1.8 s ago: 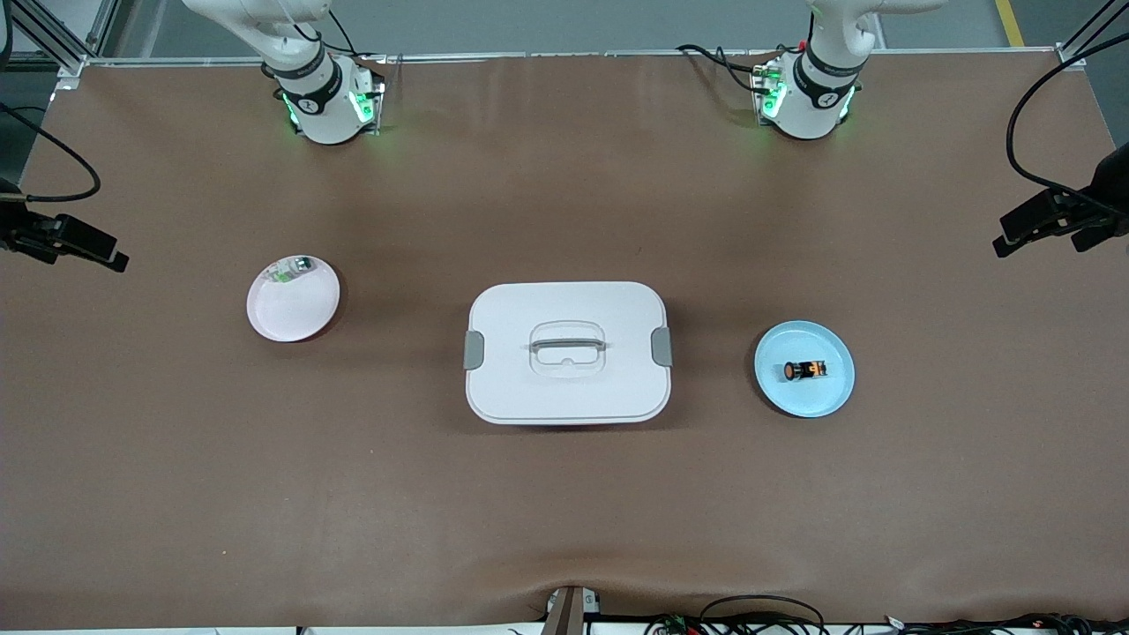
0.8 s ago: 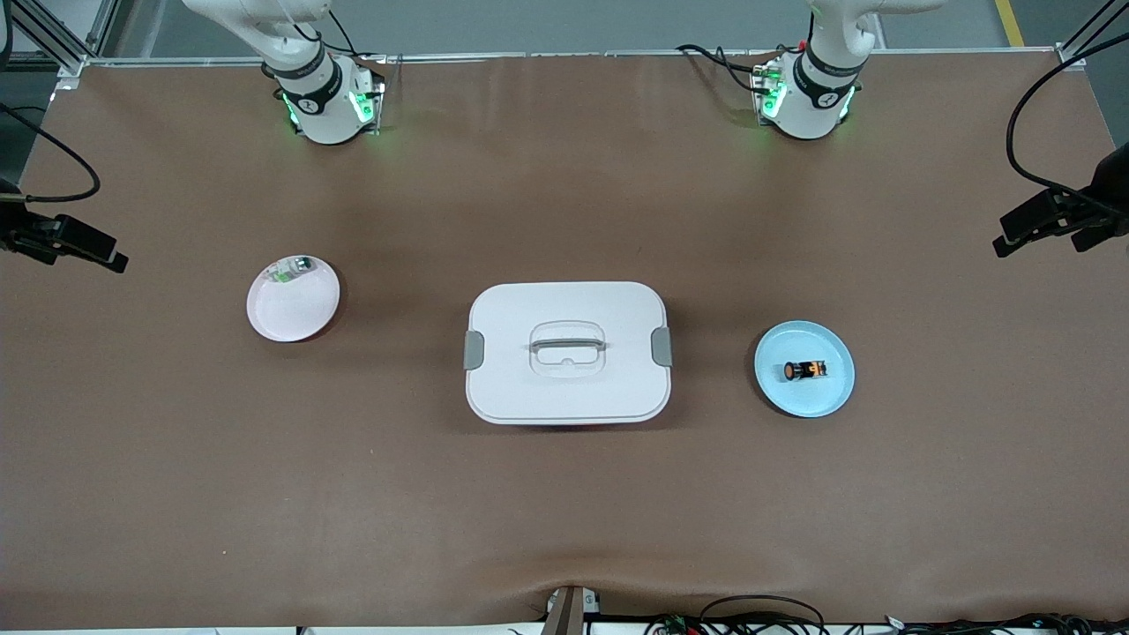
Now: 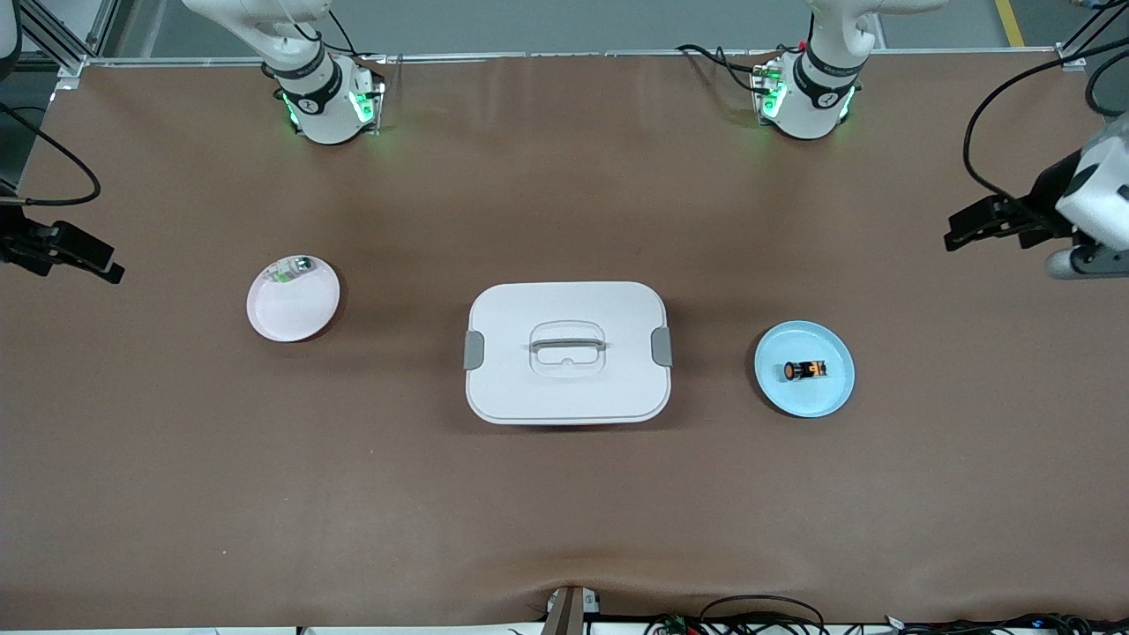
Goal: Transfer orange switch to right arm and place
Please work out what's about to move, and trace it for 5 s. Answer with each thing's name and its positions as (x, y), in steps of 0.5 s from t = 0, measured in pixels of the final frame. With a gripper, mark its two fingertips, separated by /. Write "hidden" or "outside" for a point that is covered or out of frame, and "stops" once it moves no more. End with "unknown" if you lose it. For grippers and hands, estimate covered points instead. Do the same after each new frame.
orange and black switch: (804, 370) (804, 370) (804, 370) (804, 370) (804, 370) (804, 370) (804, 370) (804, 370) (804, 370) (806, 363) (805, 344)
robot's left gripper: (947, 246)/(1015, 244) (885, 297)/(940, 294) (836, 333)/(886, 330) (809, 357)/(855, 355) (799, 360)/(844, 359) (789, 364)/(833, 362) (786, 368)/(829, 367) (786, 369)/(829, 368) (787, 369)/(819, 368) (788, 372)/(820, 369) (782, 351)/(810, 335)

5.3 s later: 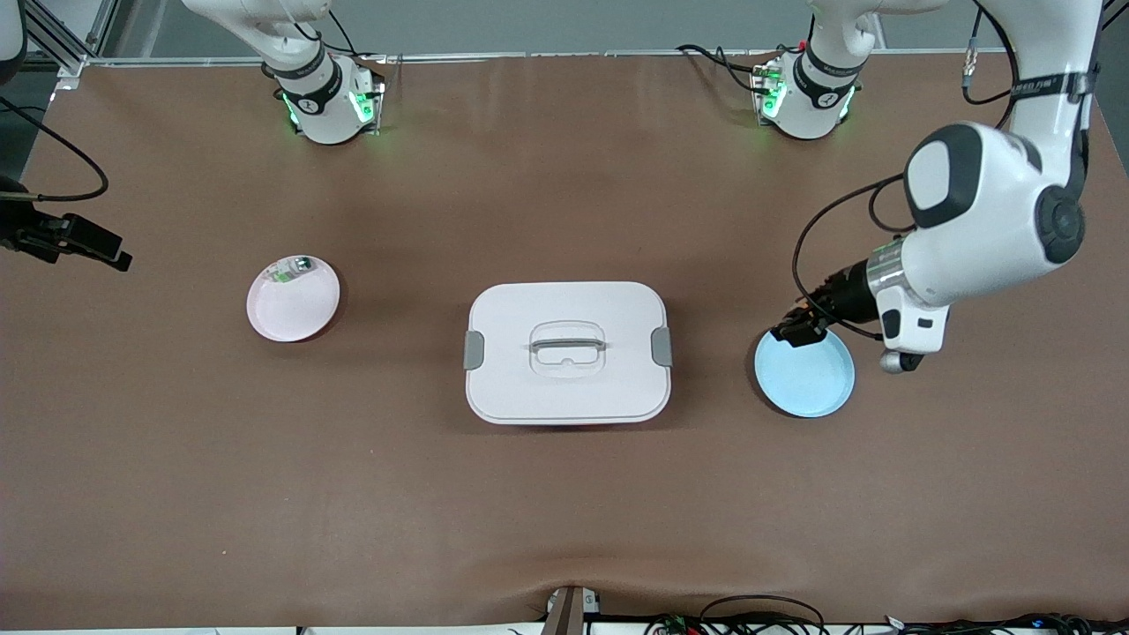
orange and black switch: (797, 321) (749, 247) (656, 184) (556, 185) (506, 192) (489, 190) stops
robot's left gripper: (775, 333)/(797, 306) (728, 281)/(740, 245) (630, 220)/(639, 181) (524, 224)/(531, 177) (488, 232)/(494, 187) (469, 228)/(475, 185) stops
robot's right gripper: (59, 257)/(125, 264) (53, 257)/(120, 264) (80, 248)/(144, 248) (152, 240)/(203, 222) (266, 215)/(314, 190) (366, 203)/(416, 182) (411, 195)/(463, 178) (451, 198)/(502, 185) (451, 206)/(501, 195) (468, 204)/(509, 198) (483, 204)/(505, 201)

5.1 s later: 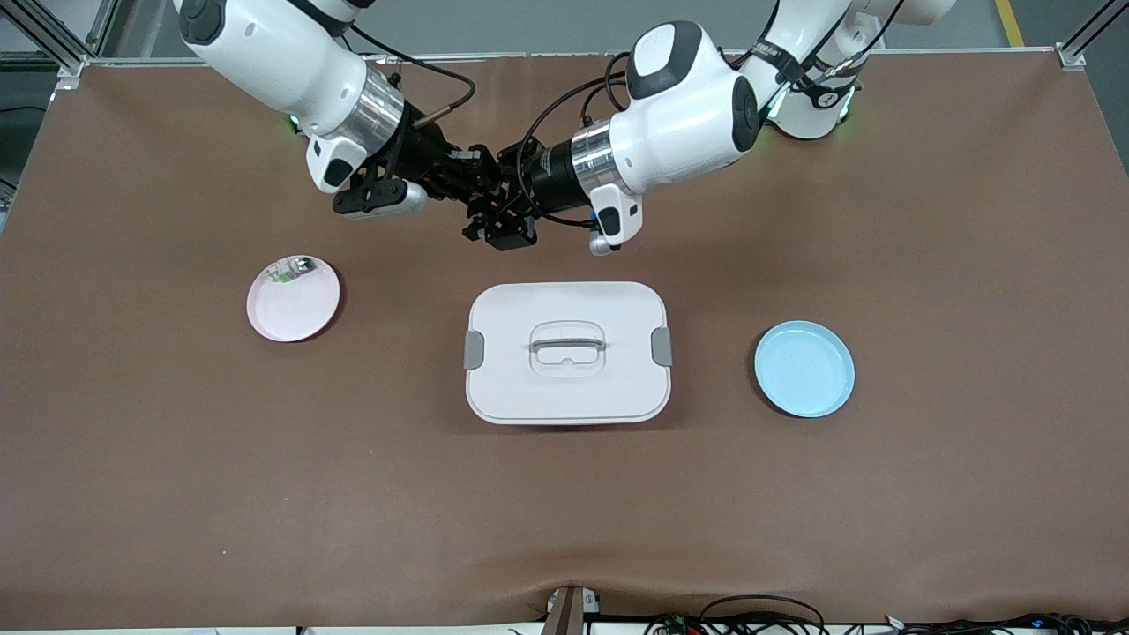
orange and black switch: (489, 192) (481, 204) (463, 225) (385, 245) (320, 260) (299, 271) (292, 279) (288, 279) (293, 277) (303, 286) (307, 292)
robot's left gripper: (467, 233)/(473, 190) (468, 237)/(477, 184) (471, 242)/(479, 185) (527, 246)/(545, 194) (577, 209)/(623, 177) (706, 223)/(766, 207) (890, 235)/(955, 231) (979, 239)/(1045, 232) (976, 247)/(1043, 241) (976, 252)/(1045, 247) (982, 250)/(1051, 247)
robot's right gripper: (483, 204)/(505, 201) (481, 205)/(504, 202) (454, 217)/(478, 206) (364, 251)/(383, 230) (293, 274)/(305, 249) (275, 291)/(282, 268) (277, 295)/(285, 274) (268, 296)/(276, 277) (276, 290)/(284, 271) (289, 301)/(296, 283) (291, 304)/(299, 286)

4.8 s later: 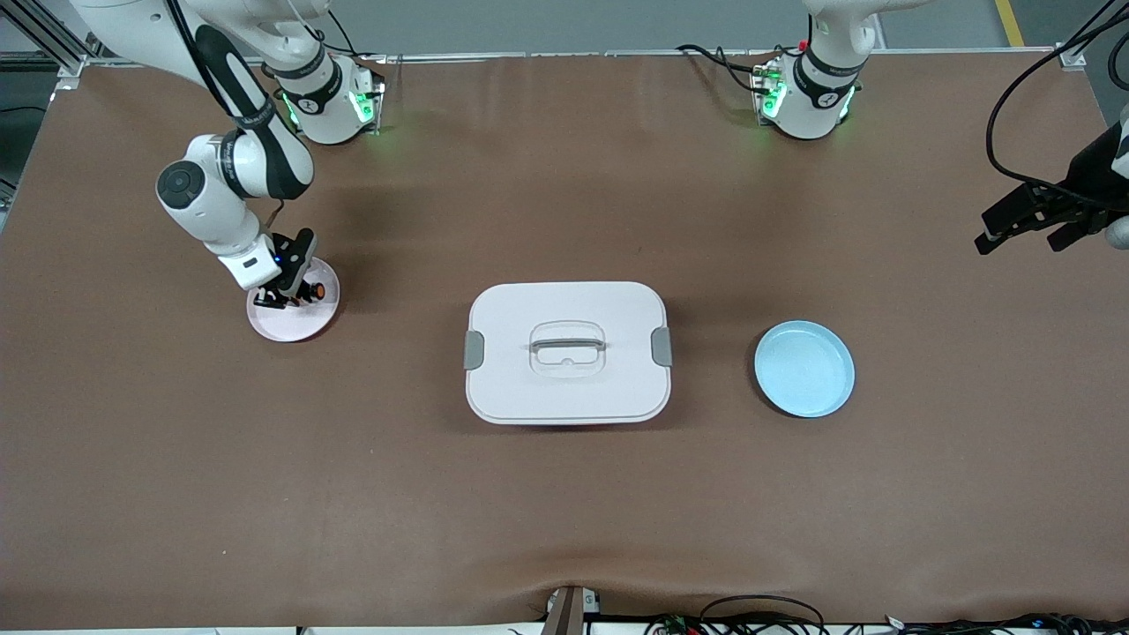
robot's left gripper: (981, 249)/(1049, 246) (996, 253)/(1068, 250) (1002, 256)/(1078, 254) (997, 242)/(1072, 240) (991, 232)/(1065, 230) stops
robot's right gripper: (292, 304)/(300, 287) (288, 304)/(296, 287) (288, 307)/(296, 290) (278, 316)/(295, 278) (262, 318)/(283, 278) (224, 319)/(253, 277) (142, 321)/(191, 281) (93, 298)/(160, 278) (34, 288)/(106, 286) (23, 284)/(96, 288) (39, 277)/(111, 280)

